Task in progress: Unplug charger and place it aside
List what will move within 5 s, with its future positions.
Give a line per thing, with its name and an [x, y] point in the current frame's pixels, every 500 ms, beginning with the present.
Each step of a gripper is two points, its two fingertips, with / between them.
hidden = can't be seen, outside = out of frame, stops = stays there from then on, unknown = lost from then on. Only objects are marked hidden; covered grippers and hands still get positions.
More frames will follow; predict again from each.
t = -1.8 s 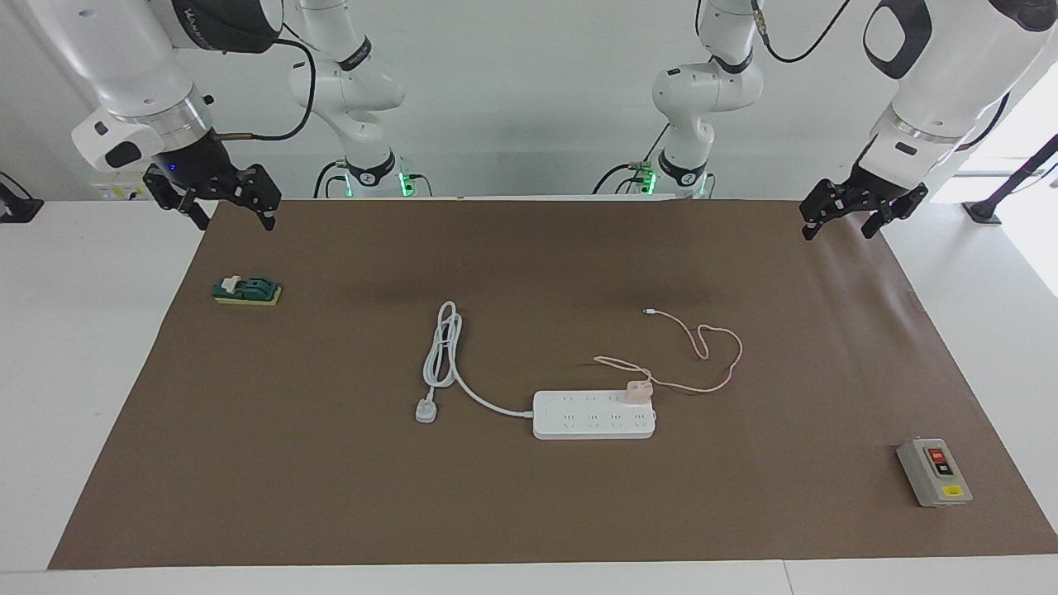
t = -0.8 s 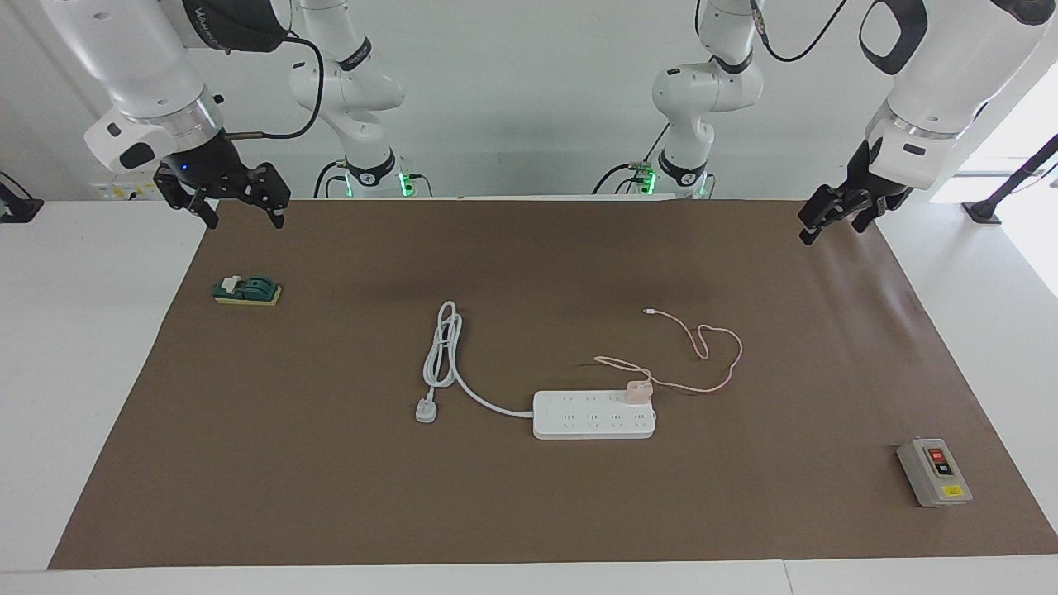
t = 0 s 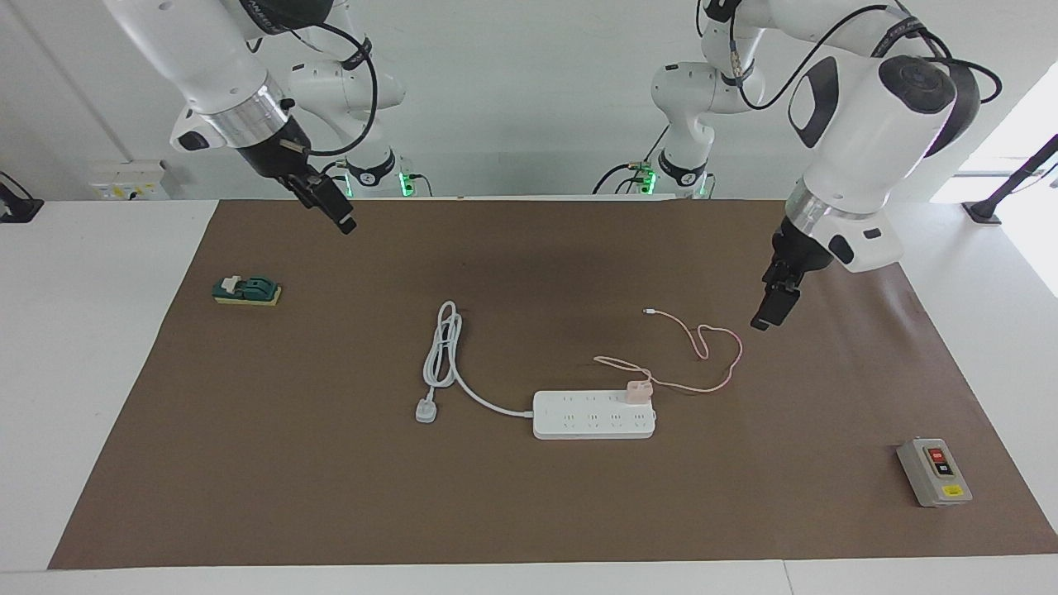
robot's left gripper: [760, 326]/[769, 285] [683, 398]/[678, 349] [668, 411]/[663, 363] [638, 409]/[636, 363] [640, 403]/[638, 357] [641, 405]/[638, 361] [644, 409]/[642, 366] [644, 411]/[642, 368] [643, 402]/[642, 384] [642, 395]/[642, 394] [642, 395]/[642, 394]
robot's right gripper: [316, 206]/[350, 229] [425, 281]/[443, 321] [497, 351]/[508, 396] [534, 364]/[535, 412] [551, 380]/[551, 425] [553, 382]/[553, 426] [553, 385]/[555, 427] [550, 387]/[552, 430] [545, 397]/[548, 440] stops

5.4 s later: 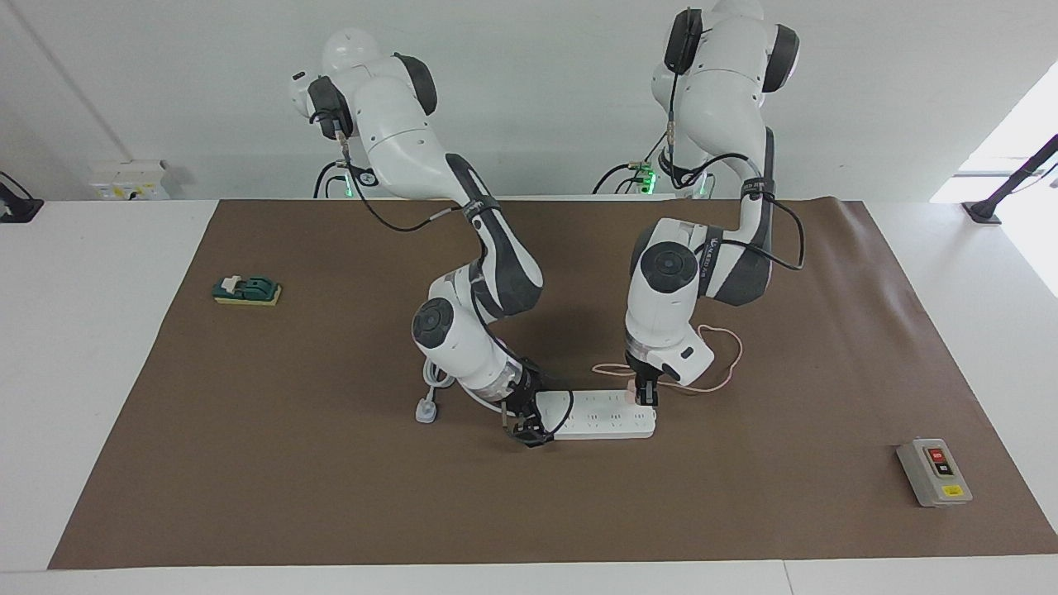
pink charger with cable: [640, 392] [655, 376] [672, 367] [725, 352] [801, 321] [807, 299] [777, 305] stops
robot's left gripper: [643, 394]/[643, 394] [663, 377]/[663, 376] [668, 371]/[668, 370] [742, 353]/[743, 352] [818, 314]/[819, 314] [807, 298]/[808, 298] [778, 308]/[779, 308] [768, 312]/[806, 310] [835, 267]/[881, 264] [870, 236]/[915, 224] [841, 232]/[887, 221]
robot's right gripper: [546, 398]/[548, 439] [546, 398]/[548, 439] [545, 397]/[548, 441] [526, 385]/[528, 431] [450, 339]/[466, 382] [299, 238]/[343, 261] [250, 181]/[312, 183] [254, 188]/[318, 184] [235, 188]/[299, 183] stops

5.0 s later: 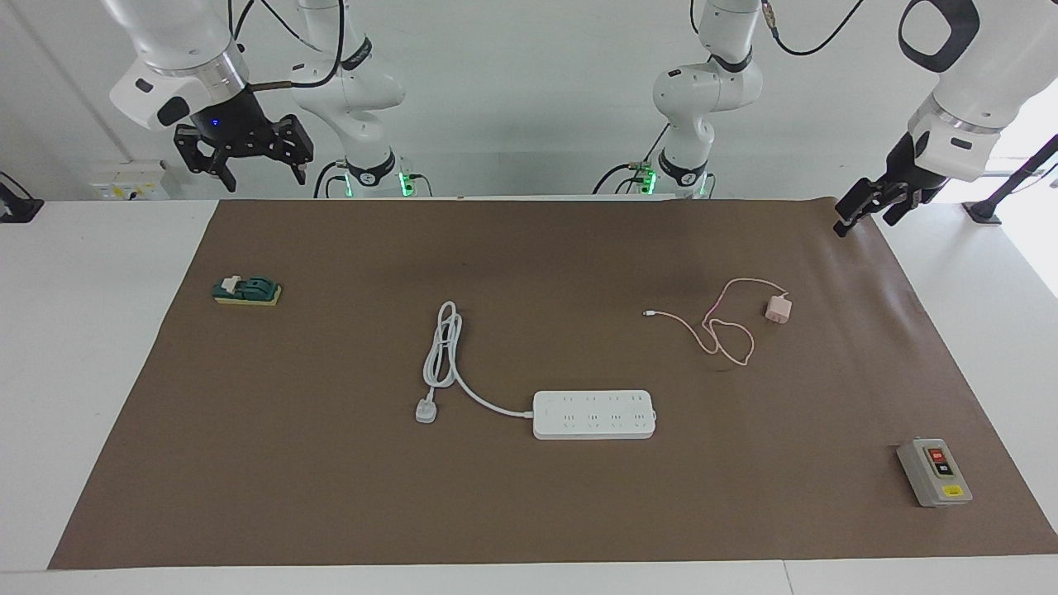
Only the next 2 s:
robot's left gripper: [844, 231]/[889, 220] [821, 235]/[873, 230] [808, 235]/[862, 233] stops

